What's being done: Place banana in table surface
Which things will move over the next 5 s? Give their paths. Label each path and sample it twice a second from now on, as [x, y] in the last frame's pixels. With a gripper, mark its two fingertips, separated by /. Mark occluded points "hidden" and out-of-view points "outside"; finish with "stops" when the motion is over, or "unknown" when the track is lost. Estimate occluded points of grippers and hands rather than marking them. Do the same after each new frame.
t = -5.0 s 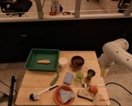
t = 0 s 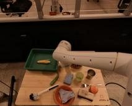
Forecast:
robot's right gripper: [69, 75]/[65, 61] [65, 74]/[61, 61] [59, 74]/[56, 61] [55, 73]/[51, 60] [51, 71]/[48, 59] [49, 69]/[47, 57] [48, 67]/[45, 56] [48, 66]/[46, 55] [48, 66]/[46, 55] [49, 67]/[48, 57] [50, 68]/[48, 58]

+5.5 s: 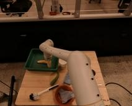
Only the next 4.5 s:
yellow banana: [44, 62] [43, 62] [43, 63] [43, 64] [42, 64] [42, 65] [42, 66] [41, 66] [41, 67] [40, 68]
robot's right gripper: [49, 68]/[48, 58] [47, 67]/[45, 60] [46, 65]/[45, 63] [45, 64]/[45, 63] [37, 62]/[37, 62] [34, 63]/[34, 62] [39, 63]/[39, 63] [42, 64]/[42, 64] [42, 66]/[42, 65] [43, 67]/[43, 67]

